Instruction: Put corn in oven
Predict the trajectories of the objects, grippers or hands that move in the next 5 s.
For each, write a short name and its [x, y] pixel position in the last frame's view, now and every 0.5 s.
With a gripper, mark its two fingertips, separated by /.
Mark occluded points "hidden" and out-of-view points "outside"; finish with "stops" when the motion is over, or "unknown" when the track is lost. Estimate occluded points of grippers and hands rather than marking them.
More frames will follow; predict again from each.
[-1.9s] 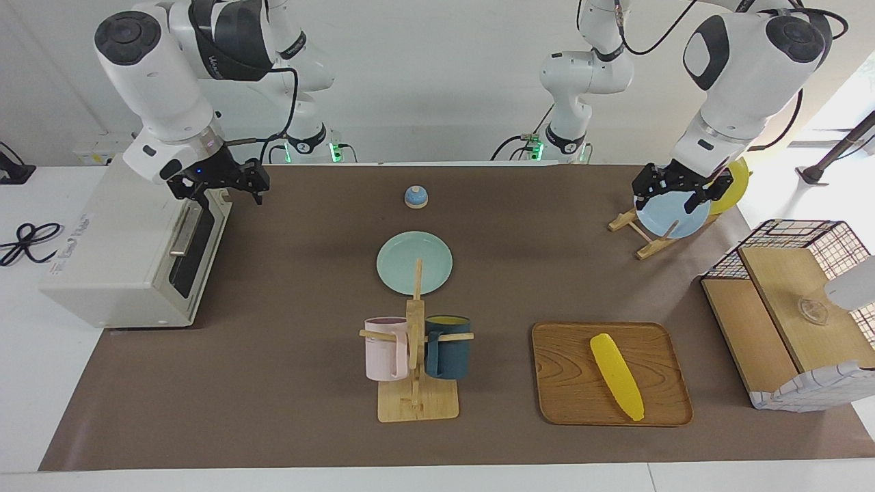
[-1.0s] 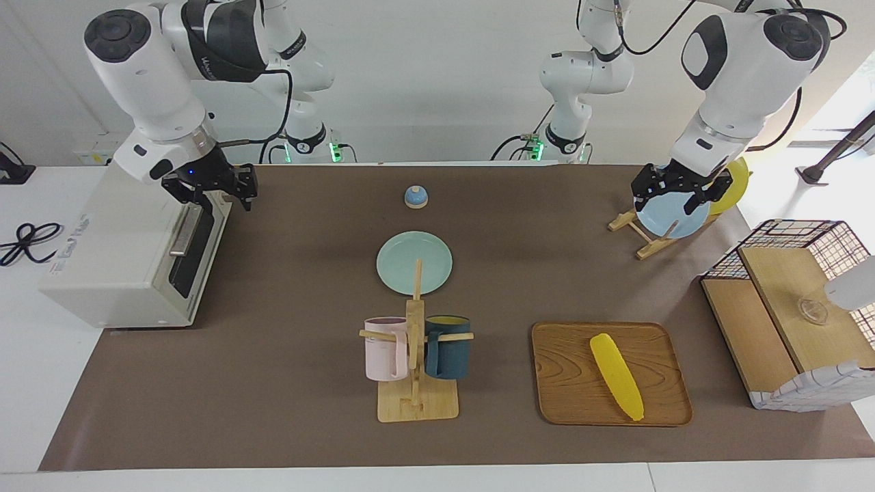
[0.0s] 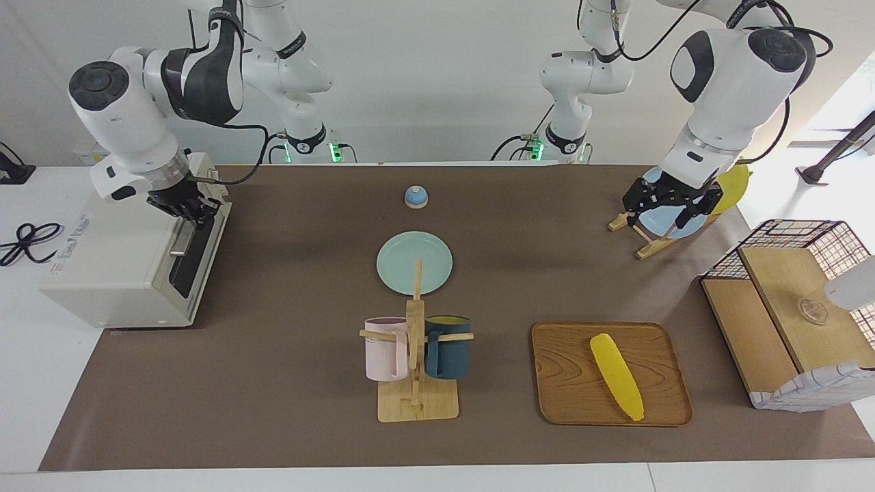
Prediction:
yellow corn cob: [617, 376] [617, 376] [617, 376] [617, 376] [617, 376] [619, 377] [618, 378] [591, 334] [524, 297] [445, 268] [419, 263]
oven door with glass window: [195, 253] [195, 253] [196, 253] [196, 253] [205, 254] [222, 258] [232, 264] [237, 267] stops
robot's left gripper: [621, 244]/[665, 245] [595, 289]/[638, 289] [589, 346]/[629, 345] [603, 371]/[644, 368] [607, 376]/[646, 372] [609, 382]/[635, 380] [610, 383]/[631, 381] [590, 347]/[611, 343] [492, 280]/[513, 276] [422, 261]/[442, 259] [404, 265]/[423, 264]
robot's right gripper: [193, 228]/[193, 228] [188, 230]/[188, 230] [186, 230]/[186, 230] [188, 230]/[188, 230] [212, 234]/[213, 235] [254, 251]/[254, 251] [269, 263]/[269, 263] [275, 270]/[275, 270] [277, 273]/[278, 273] [280, 274]/[280, 274] [286, 273]/[296, 274]

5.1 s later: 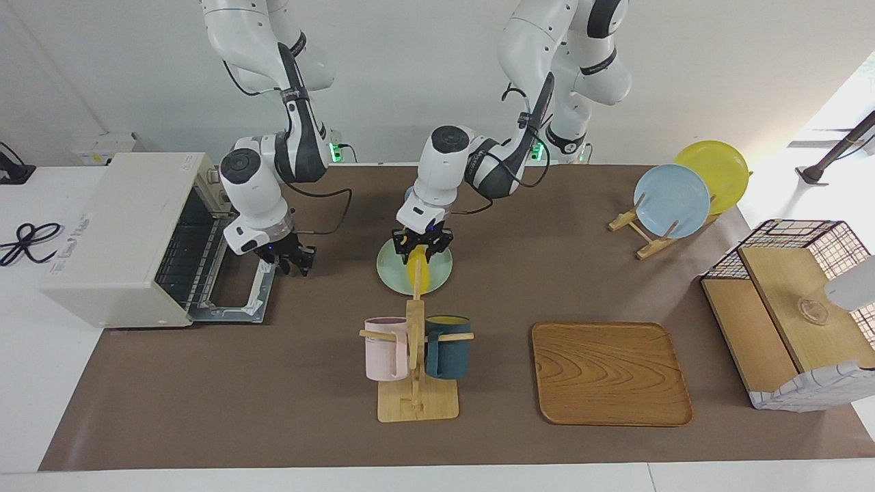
yellow corn cob: [418, 264] [418, 262] [417, 261] [417, 261] [417, 261] [418, 261] [416, 256] [395, 255] [348, 258] [269, 262] [233, 261]
pale green plate: [414, 262] [414, 262] [414, 262] [414, 262] [414, 262] [415, 262] [415, 258] [402, 258] [359, 261] [280, 263] [246, 262]
robot's left gripper: [404, 266]/[423, 265] [404, 267]/[432, 266] [458, 253]/[496, 250] [559, 263]/[600, 260] [625, 244]/[668, 245] [630, 214]/[676, 216] [631, 197]/[677, 200] [641, 170]/[689, 173] [650, 186]/[699, 188] [645, 210]/[692, 211] [648, 210]/[695, 211]
robot's right gripper: [288, 273]/[302, 274] [299, 263]/[337, 265] [319, 258]/[357, 261] [400, 240]/[439, 242] [444, 257]/[481, 260] [448, 263]/[465, 265] [451, 261]/[452, 261] [435, 258]/[436, 258] [373, 261]/[374, 262] [312, 260]/[313, 260] [284, 258]/[285, 258]

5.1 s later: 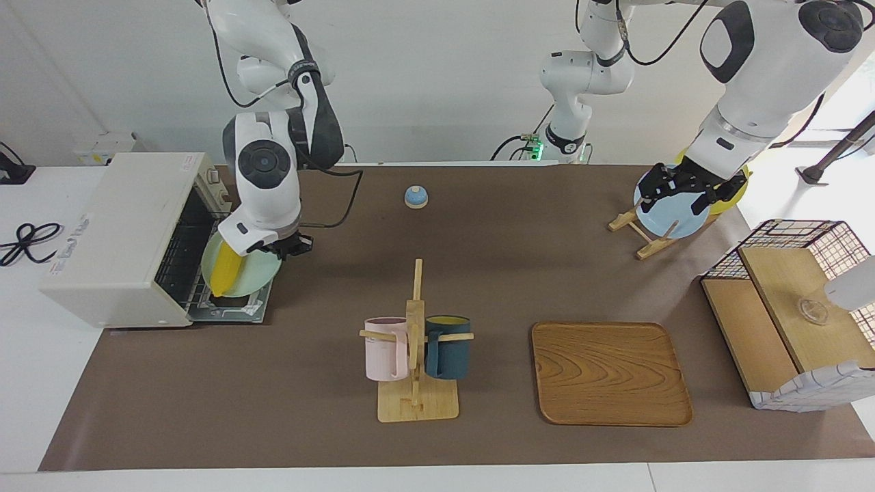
yellow corn cob: [228, 261] [196, 255] [180, 253] [178, 251] [189, 247] [194, 246] stops
pale green plate: [242, 261] [211, 254] [196, 251] stops
robot's left gripper: [648, 207]/[695, 208] [642, 190]/[686, 191] stops
robot's right gripper: [274, 256]/[275, 256] [248, 247]/[249, 248] [228, 249]/[229, 249] [223, 249]/[224, 249] [221, 248]/[230, 249] [220, 247]/[230, 248] [247, 253]/[254, 254] [284, 270]/[284, 270] [291, 282]/[291, 282] [284, 275]/[284, 275] [276, 273]/[276, 273]

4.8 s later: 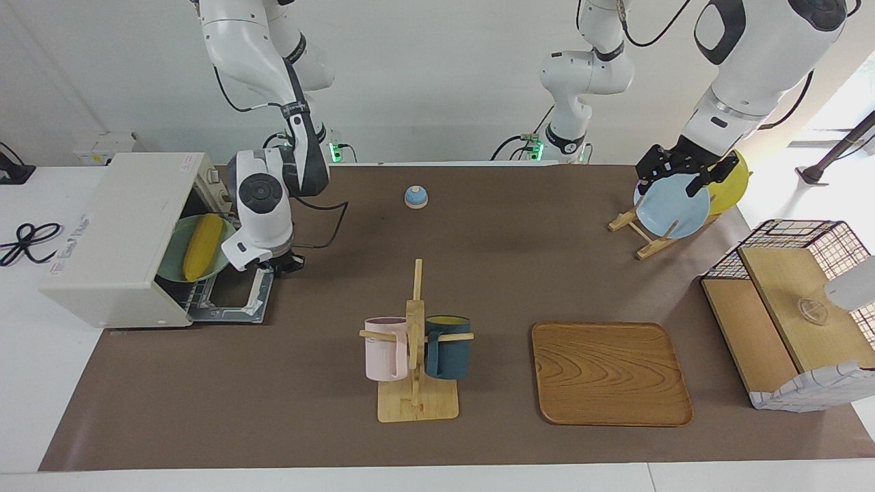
oven door with glass window: [241, 269] [230, 264] [204, 255] [196, 253] stops
robot's right gripper: [277, 275]/[277, 275] [263, 261]/[264, 261] [202, 234]/[202, 234] [186, 231]/[186, 231] [181, 220]/[198, 221] [169, 198]/[216, 200] [180, 194]/[229, 195] [181, 193]/[230, 195] [184, 189]/[234, 191] [182, 185]/[232, 187] [186, 182]/[236, 184]

